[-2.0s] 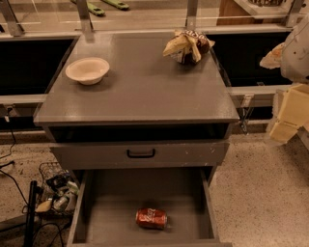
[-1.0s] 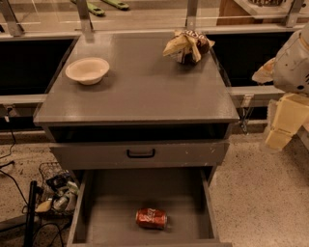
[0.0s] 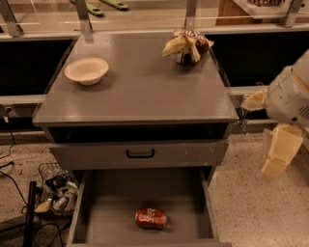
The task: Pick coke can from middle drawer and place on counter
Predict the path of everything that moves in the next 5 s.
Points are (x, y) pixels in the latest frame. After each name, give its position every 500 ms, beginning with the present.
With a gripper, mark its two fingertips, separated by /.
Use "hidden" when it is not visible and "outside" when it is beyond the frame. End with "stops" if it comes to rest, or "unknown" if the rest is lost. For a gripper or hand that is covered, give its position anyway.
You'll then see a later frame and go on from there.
robot gripper: (266, 178)/(242, 106) (259, 193)/(237, 120) (254, 199)/(235, 128) (250, 201)/(233, 133) (245, 203)/(231, 138) (235, 207)/(225, 147) (232, 209)/(221, 151) (224, 213)/(218, 155) (217, 215)/(215, 159) (208, 216)/(211, 163) (200, 218)/(205, 169)

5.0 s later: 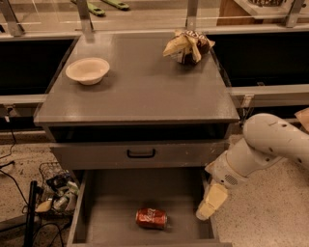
robot gripper: (200, 218)/(205, 169) (198, 218)/(204, 170) (196, 218)/(202, 172) (194, 217)/(201, 173) (189, 218)/(195, 175) (189, 226)/(195, 184) (187, 229)/(194, 187) (182, 227)/(189, 187) (176, 225)/(183, 187) (171, 225)/(179, 187) (167, 228)/(177, 189)

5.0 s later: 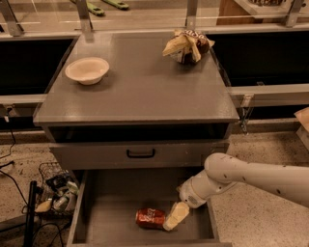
robot gripper: (167, 228)/(177, 189) (164, 228)/(175, 189) (161, 227)/(173, 189) (159, 227)/(171, 190) (158, 229)/(171, 192) (158, 230)/(171, 193) (154, 233)/(167, 197) (151, 238)/(161, 201) (150, 237)/(161, 200) (147, 236)/(159, 200) (145, 236)/(157, 201)

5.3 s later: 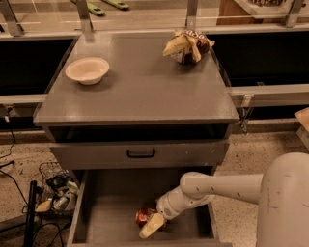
red coke can: (152, 219) (151, 219) (148, 222) (148, 222) (148, 222) (150, 220) (154, 217) (158, 213) (160, 210) (163, 206) (166, 202)
robot gripper: (143, 235)/(155, 201) (143, 230)/(153, 204) (144, 227)/(149, 212) (145, 226)/(150, 212) (145, 226)/(150, 212) (146, 225)/(151, 210) (149, 223)/(154, 207) (152, 220)/(158, 203) (155, 216)/(160, 199) (157, 212)/(163, 195) (160, 208)/(165, 192)

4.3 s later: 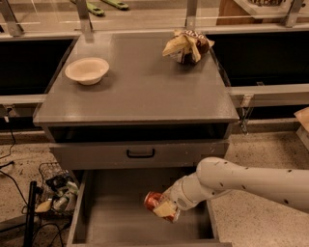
red coke can: (162, 207) (165, 203) (168, 200) (178, 192) (186, 184) (190, 181) (197, 173) (208, 161) (211, 155) (211, 154) (213, 137)
robot gripper: (156, 213)/(162, 196) (159, 210)/(164, 193) (161, 206)/(167, 190) (171, 198)/(178, 180) (178, 191)/(186, 172) (182, 188)/(190, 168) (189, 180)/(198, 160) (198, 167)/(209, 146) (201, 162)/(213, 140) (201, 161)/(213, 139) (202, 143)/(213, 122)

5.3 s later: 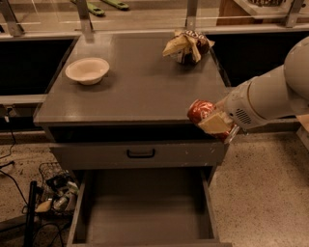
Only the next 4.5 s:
red coke can: (213, 122) (205, 110) (191, 99) (188, 95) (186, 84) (181, 87) (176, 89) (175, 92) stops
robot gripper: (202, 128)/(212, 107) (194, 116)/(204, 96) (181, 105)/(190, 86) (178, 101)/(188, 82) (176, 90)/(185, 71) (172, 91)/(181, 74) (168, 93)/(176, 77) (167, 95)/(175, 79) stops

